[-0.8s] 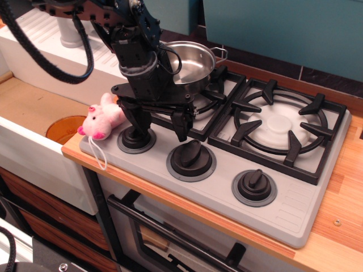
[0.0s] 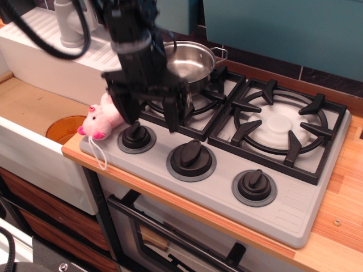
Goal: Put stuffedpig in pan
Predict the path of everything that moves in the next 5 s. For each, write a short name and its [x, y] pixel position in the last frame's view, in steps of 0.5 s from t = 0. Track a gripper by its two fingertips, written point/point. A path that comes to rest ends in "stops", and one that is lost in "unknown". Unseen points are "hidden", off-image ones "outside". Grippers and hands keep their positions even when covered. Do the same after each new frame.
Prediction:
pink stuffed pig: [105, 118] [105, 118] [105, 118] [105, 118] [106, 118] [108, 120] [110, 121] [111, 121] [113, 105] [117, 74] [138, 37]
black robot gripper: [131, 124]/[173, 131] [118, 109]/[156, 117] [96, 99]/[132, 107] [68, 96]/[103, 106] [69, 105]/[101, 113] [81, 110]/[109, 117] [93, 115]/[116, 122] [103, 117]/[122, 124] [104, 100]/[124, 108] [109, 69]/[130, 77] [133, 35]/[152, 42]

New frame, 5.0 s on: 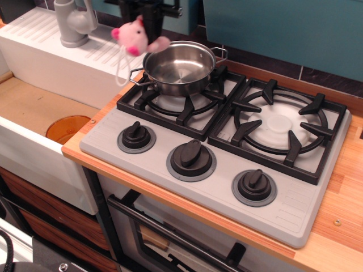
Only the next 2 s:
pink stuffed pig: [138, 37] [158, 56] [162, 61] stops
black robot gripper: [133, 35]/[152, 42] [140, 41]/[170, 48] [143, 44]/[180, 54] [148, 41]/[187, 54] [155, 40]/[195, 52]

